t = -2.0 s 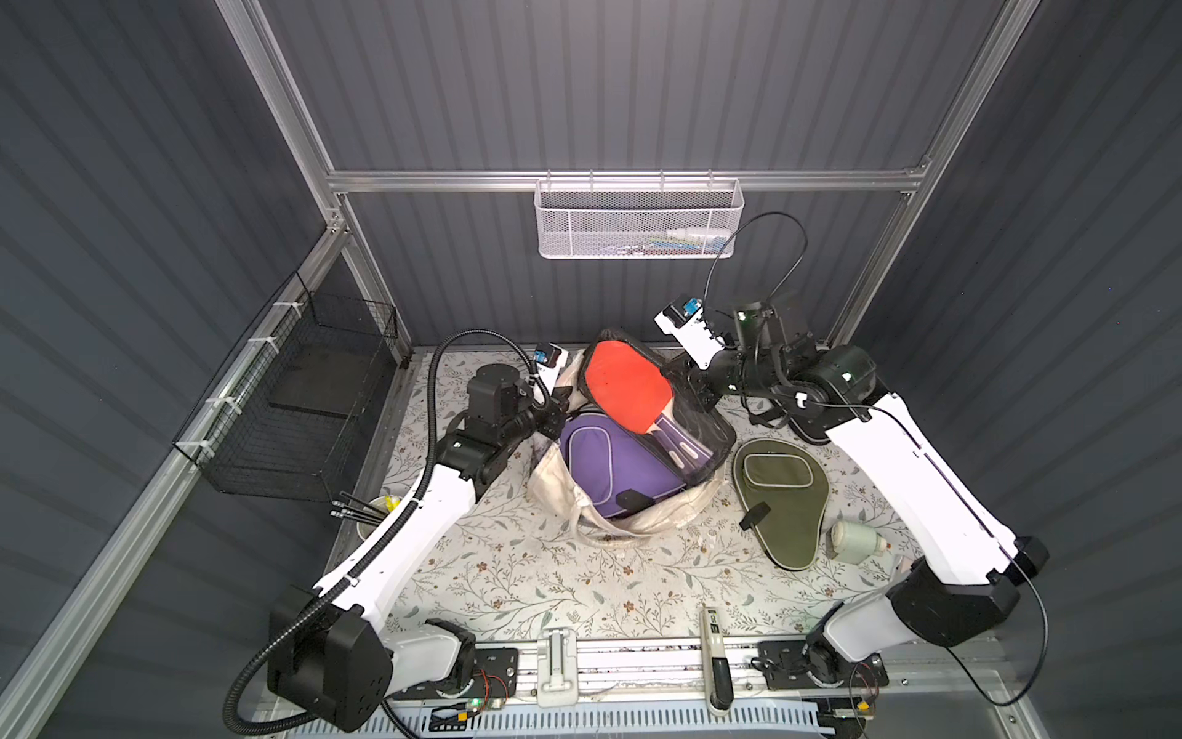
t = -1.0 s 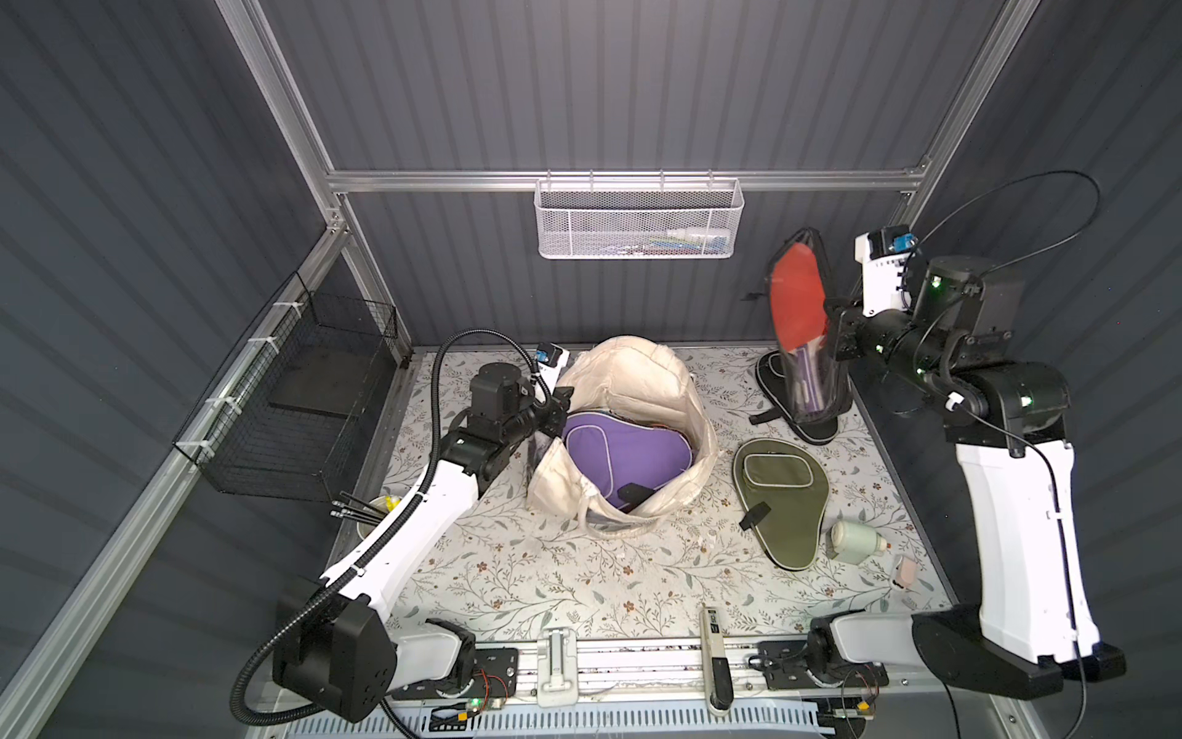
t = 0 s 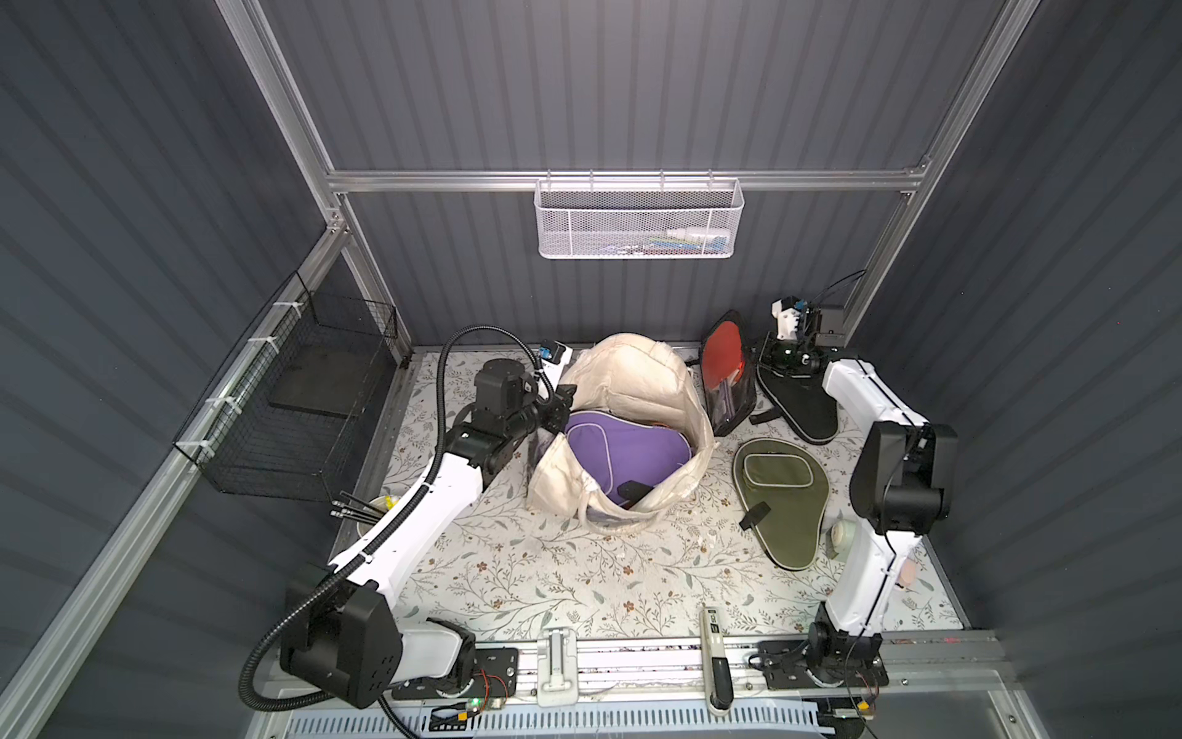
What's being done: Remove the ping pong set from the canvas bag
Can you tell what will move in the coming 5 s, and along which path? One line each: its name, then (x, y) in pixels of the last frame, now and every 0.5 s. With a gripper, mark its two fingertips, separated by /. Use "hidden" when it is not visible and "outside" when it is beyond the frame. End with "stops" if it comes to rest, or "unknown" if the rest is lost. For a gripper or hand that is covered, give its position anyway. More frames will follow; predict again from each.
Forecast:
clear black case with red paddle: (728, 373) (724, 388) (724, 392) (724, 395) stops
robot's right gripper: (745, 344)/(745, 345) (746, 374)/(746, 374) (749, 378)/(750, 378) (748, 382)/(755, 385) (747, 361)/(778, 372) (714, 408)/(751, 406) (732, 428)/(766, 443) (727, 411)/(760, 426) stops

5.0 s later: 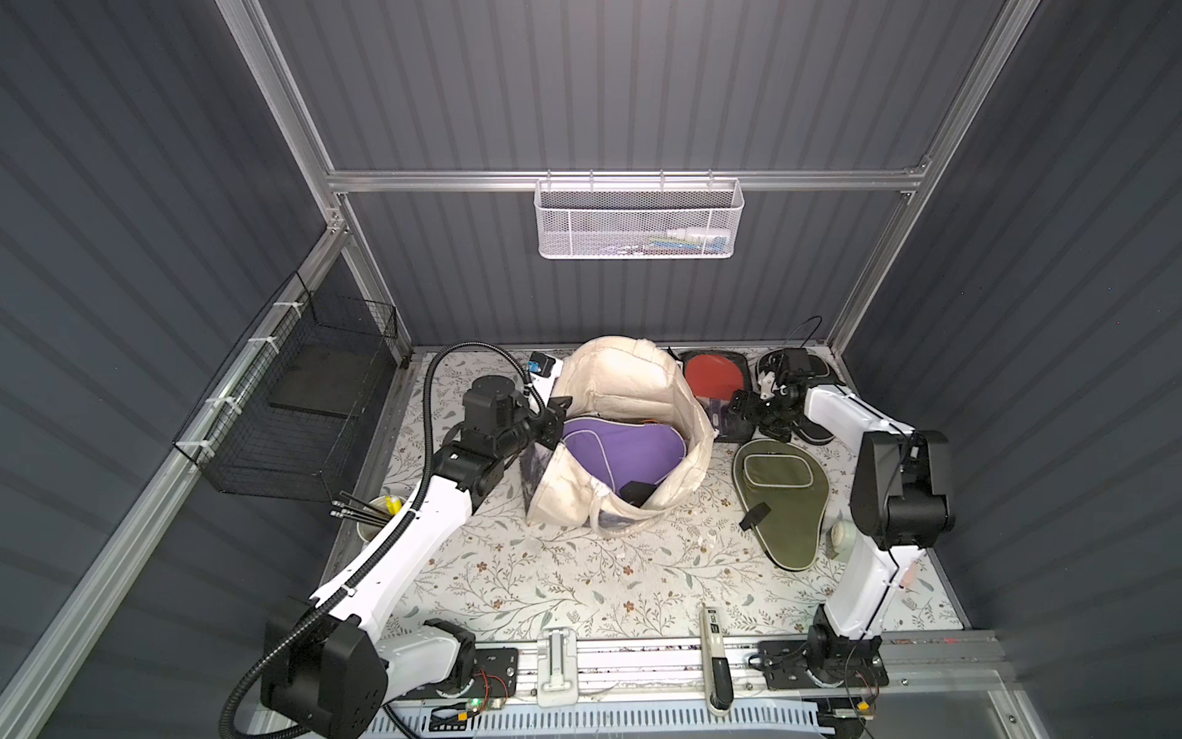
purple paddle case: (621, 460) (619, 462) (619, 464) (613, 469) (613, 471) (613, 471) (613, 471) (614, 480) (616, 489) (621, 460) (624, 431)
cream canvas bag: (619, 436) (621, 440) (619, 447) (617, 456) (611, 458) (607, 454) (605, 452) (606, 458) (610, 471) stops
robot's left gripper: (570, 400)/(573, 401) (567, 403)/(569, 405) (567, 393)/(569, 395) (567, 400)/(569, 401) (566, 408)/(568, 409) (565, 410)/(567, 412) (566, 411)/(568, 413) (566, 413)/(568, 414) (563, 413)/(565, 415) (553, 411)/(555, 412) (548, 409)/(550, 411)
robot's right gripper: (724, 411)/(758, 425) (720, 407)/(763, 396) (674, 490)/(704, 449) (624, 492)/(651, 453) (589, 462)/(614, 426) (584, 459)/(607, 428) (578, 455)/(600, 425) (594, 448)/(594, 447) (609, 477)/(610, 476) (627, 445)/(628, 444) (644, 406)/(644, 405)

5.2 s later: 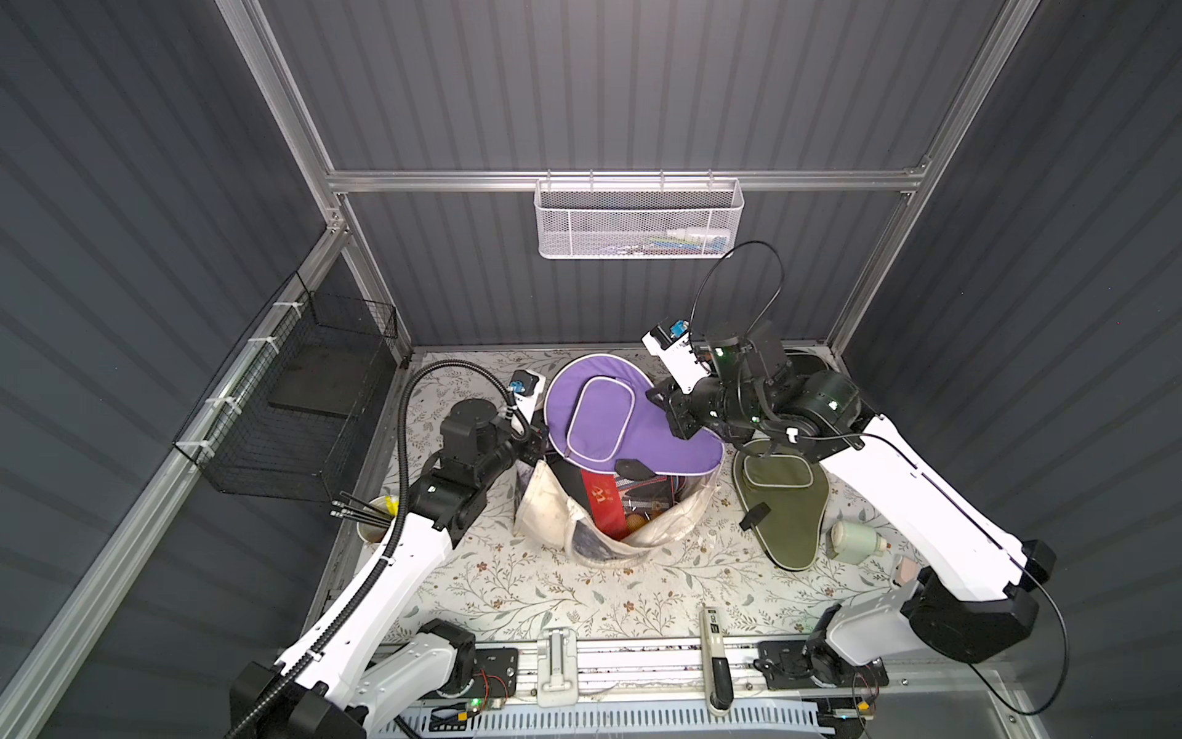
purple paddle case: (624, 419) (630, 408) (633, 410) (636, 396) (731, 350) (734, 377) (689, 359) (653, 351) (644, 363) (642, 371) (640, 377)
robot's right gripper: (648, 394)/(649, 393) (658, 378)/(659, 377) (661, 384)/(662, 383) (660, 375)/(662, 374) (804, 323)/(805, 323) (770, 367)/(771, 368) (727, 342)/(728, 343) (669, 337)/(669, 337) (666, 355)/(667, 355) (666, 364)/(666, 364) (663, 362)/(670, 373)

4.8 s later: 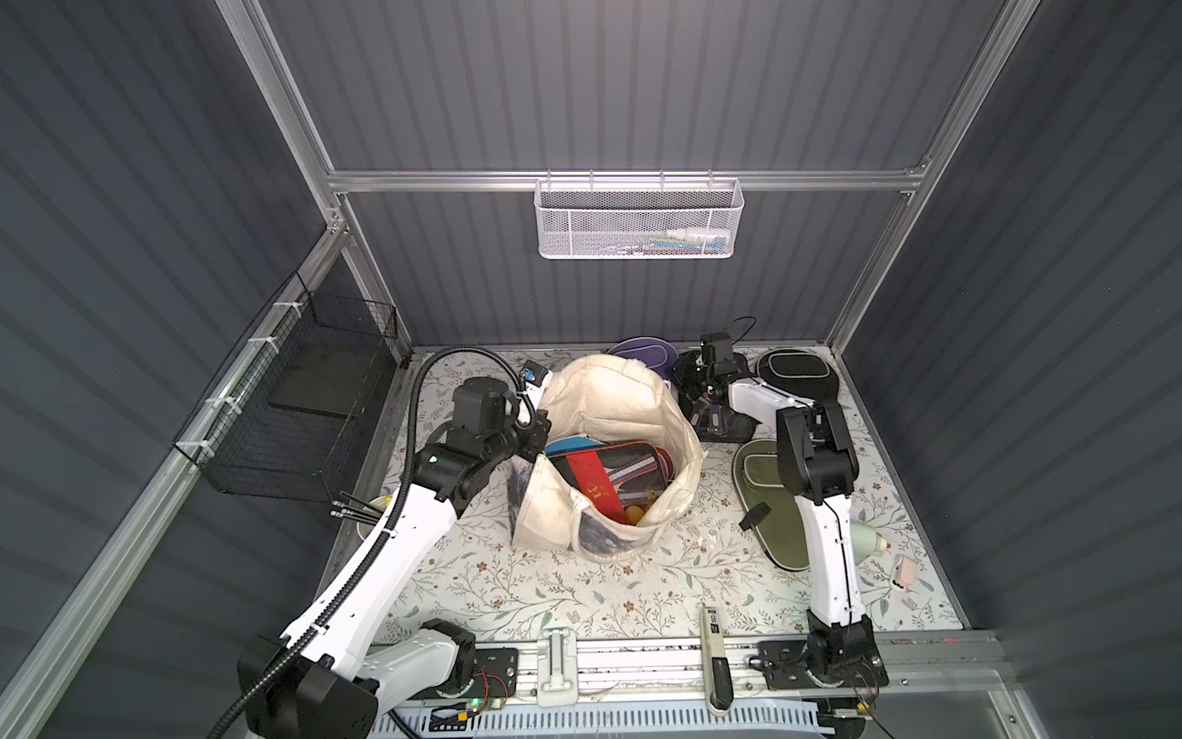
red-trimmed ping pong set with orange balls: (609, 479) (609, 479) (610, 481) (619, 490) (633, 501) (631, 504) (629, 507) (627, 511) stops
cream canvas bag: (606, 458) (606, 458) (608, 460) (620, 470) (637, 486) (636, 488) stops
blue paddle case: (600, 469) (600, 469) (601, 470) (608, 477) (620, 490) stops
robot's left gripper: (544, 413)/(547, 414) (545, 412)/(548, 414) (545, 415)/(547, 416) (549, 420)/(551, 421) (556, 433)/(559, 434) (547, 392)/(587, 413) (552, 398)/(591, 417) (576, 406)/(579, 407) (590, 395)/(592, 397) stops
robot's right gripper: (665, 365)/(668, 369) (665, 334)/(685, 358) (688, 382)/(717, 380) (690, 458)/(702, 456) (735, 487)/(737, 487) (727, 484)/(729, 483) (726, 482)/(728, 481) (720, 471)/(744, 461) (655, 500)/(685, 456) (598, 509)/(625, 468) (598, 490)/(624, 457)

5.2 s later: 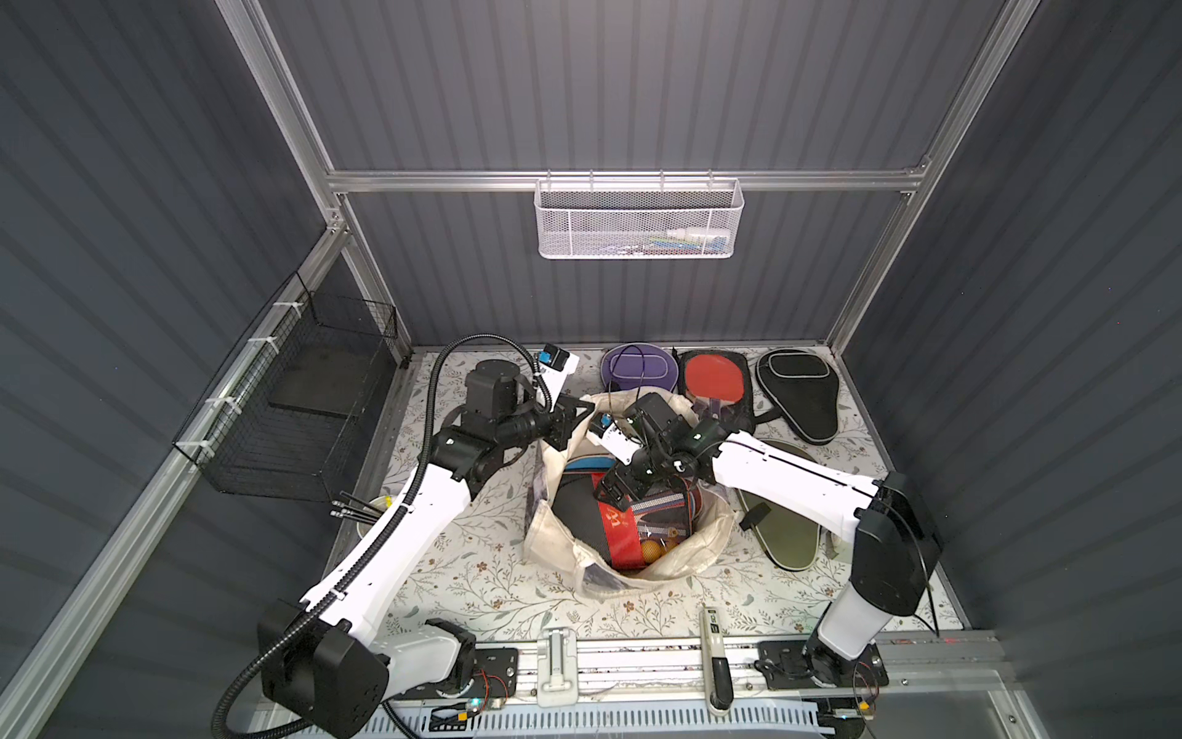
red-trimmed ping pong set with orange balls: (624, 517) (625, 519) (626, 520) (629, 511) (637, 490) (646, 470) (656, 470) (662, 478) stops
cream canvas bag: (630, 493) (631, 495) (631, 496) (632, 497) (633, 494) (637, 488) (642, 485) (648, 486) stops
robot's right gripper: (594, 493)/(618, 461) (602, 484)/(609, 474) (613, 478)/(613, 478) (628, 478)/(628, 478) (652, 449)/(652, 449) (678, 429)/(678, 429) (679, 440)/(679, 440) (661, 462)/(671, 452) (674, 461)/(704, 428) (656, 463)/(684, 430) (654, 453)/(684, 421)

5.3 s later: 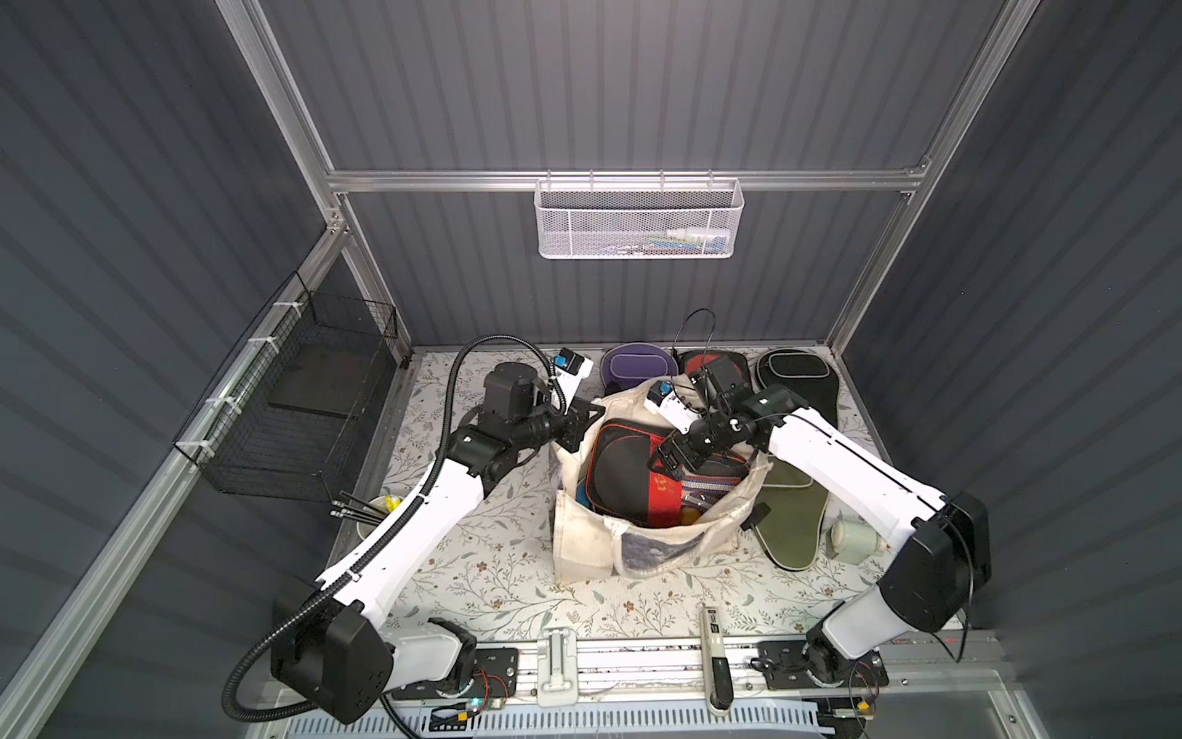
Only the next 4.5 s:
red-trimmed ping pong set with orange balls: (665, 477) (676, 473) (700, 460) (697, 405) (675, 370) (688, 361) (690, 364) (671, 362) (616, 331) (539, 314)
blue paddle case: (639, 495) (639, 501) (648, 503) (658, 507) stops
robot's left gripper: (603, 410)/(605, 411) (601, 405)/(603, 407) (587, 371)/(622, 395) (561, 331)/(609, 359) (575, 368)/(616, 387) (594, 369)/(629, 389) (617, 361)/(645, 386) (644, 362)/(649, 368) (620, 344)/(628, 351) (514, 300)/(526, 304)
robot's right gripper: (649, 463)/(674, 436) (671, 458)/(675, 453) (696, 444)/(702, 439) (711, 389)/(717, 385) (699, 358)/(701, 357) (717, 353)/(719, 351) (722, 358)/(723, 356) (703, 362)/(703, 360) (693, 369)/(708, 353) (665, 386)/(687, 362)

